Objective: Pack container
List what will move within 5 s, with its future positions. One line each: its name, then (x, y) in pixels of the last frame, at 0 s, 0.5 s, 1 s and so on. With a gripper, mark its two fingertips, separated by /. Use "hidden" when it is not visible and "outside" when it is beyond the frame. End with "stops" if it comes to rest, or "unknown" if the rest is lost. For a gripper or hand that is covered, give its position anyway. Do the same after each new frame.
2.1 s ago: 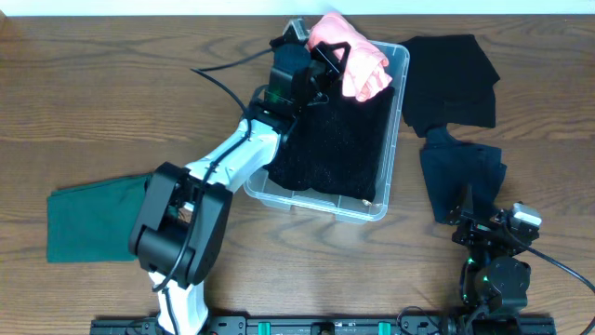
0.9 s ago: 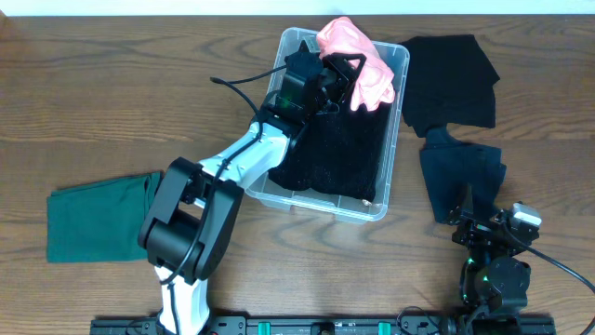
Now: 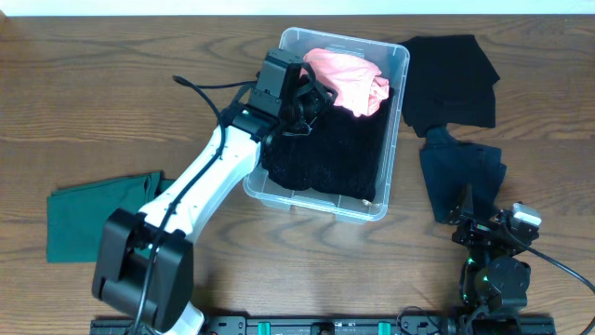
robot's left gripper: (325, 102)/(335, 90) (320, 61)/(331, 59) (320, 87)/(331, 92) (326, 67)/(337, 73) (336, 60)/(346, 66) (335, 83)/(344, 89) (347, 57)/(357, 63) (355, 92)/(364, 98) (342, 76)/(357, 84) (200, 66)/(240, 67) (74, 181)/(101, 146)

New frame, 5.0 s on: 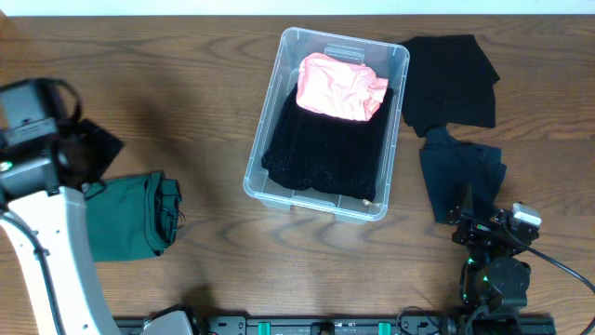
folded green garment: (113, 217) (113, 217) (113, 217) (113, 217) (113, 217) (115, 213) (119, 204) (121, 203) (121, 202) (121, 200) (125, 193)
robot's left gripper: (74, 181)/(101, 146) (51, 247)/(62, 201) (94, 277)/(100, 236) (102, 278)/(108, 238) (113, 272)/(120, 234) (102, 240)/(107, 209) (110, 231)/(113, 203) (125, 237)/(124, 206) (114, 229)/(116, 199) (117, 224)/(120, 205) (123, 212)/(123, 209)

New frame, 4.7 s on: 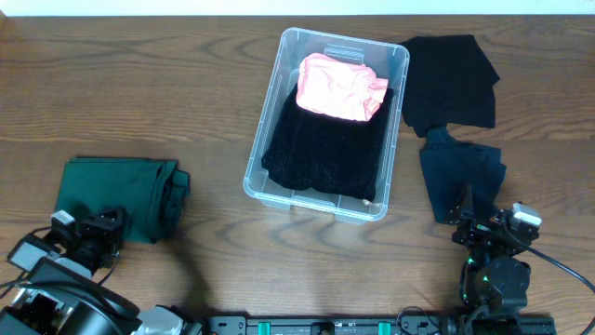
folded green garment: (122, 199) (128, 187) (180, 163) (238, 138) (295, 136) (324, 137) (313, 124) (321, 127) (344, 93) (344, 94) (334, 121)
robot's left gripper: (120, 220)/(122, 209) (120, 198)/(120, 197) (91, 129)/(91, 128) (180, 99)/(180, 99) (277, 124)/(277, 124) (301, 116)/(301, 116) (298, 92)/(299, 91) (321, 104)/(322, 104) (343, 59)/(344, 59) (355, 74)/(356, 74) (341, 100)/(342, 100)

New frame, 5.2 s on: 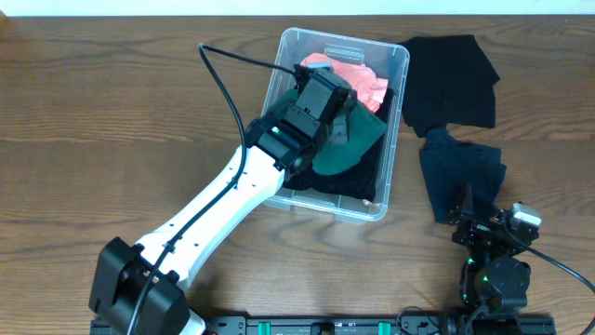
folded green garment: (330, 130) (330, 134) (332, 134) (334, 135) (334, 142) (333, 148) (333, 148) (333, 148) (332, 151) (331, 155) (331, 156)
robot's left gripper: (329, 113)/(330, 113) (341, 90)/(342, 90) (341, 90)/(342, 90) (330, 126)/(335, 125) (321, 149)/(326, 148) (309, 153)/(328, 149) (308, 160)/(332, 155) (335, 112)/(348, 111) (309, 159)/(318, 158) (308, 151)/(321, 149) (326, 146)/(340, 145)

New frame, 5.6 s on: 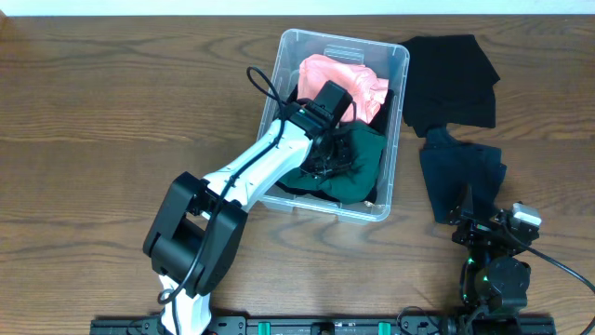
robot's left gripper: (336, 168)/(350, 165) (331, 135)/(349, 133) (348, 137)/(365, 138) (345, 148)/(361, 149) (308, 108)/(327, 108) (296, 131)/(313, 131) (294, 121)/(311, 120) (324, 146)/(342, 149) (346, 186)/(363, 191) (344, 191)/(361, 196) (280, 98)/(317, 103)

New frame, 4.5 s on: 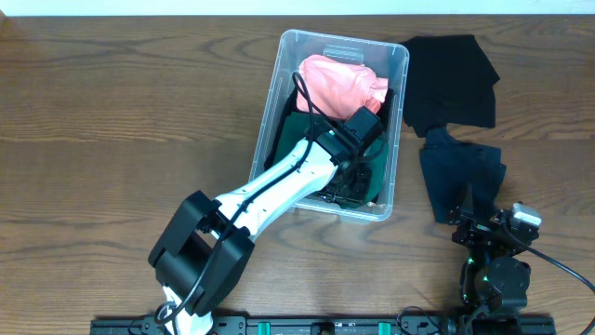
pink cloth: (341, 88) (341, 88) (341, 88) (341, 88) (341, 88) (340, 88) (325, 89) (313, 90) (306, 87) stops
folded green garment: (328, 158) (328, 157) (328, 157) (328, 157) (328, 157) (327, 157) (312, 158) (298, 158) stops
clear plastic bin: (330, 126) (330, 126) (330, 126) (330, 126) (330, 126) (329, 126) (314, 126) (300, 127) (297, 123) stops
black fuzzy garment: (329, 145) (329, 145) (329, 145) (329, 145) (329, 145) (328, 145) (314, 146) (300, 146) (297, 142) stops
robot's left gripper: (344, 191)/(361, 196) (280, 98)/(317, 103) (137, 89)/(180, 79) (208, 90)/(239, 98) (240, 85)/(267, 97) (256, 104)/(275, 111) (244, 120)/(254, 122) (232, 123)/(241, 123) (229, 127)/(238, 125) (209, 131)/(245, 123) (141, 105)/(193, 87)

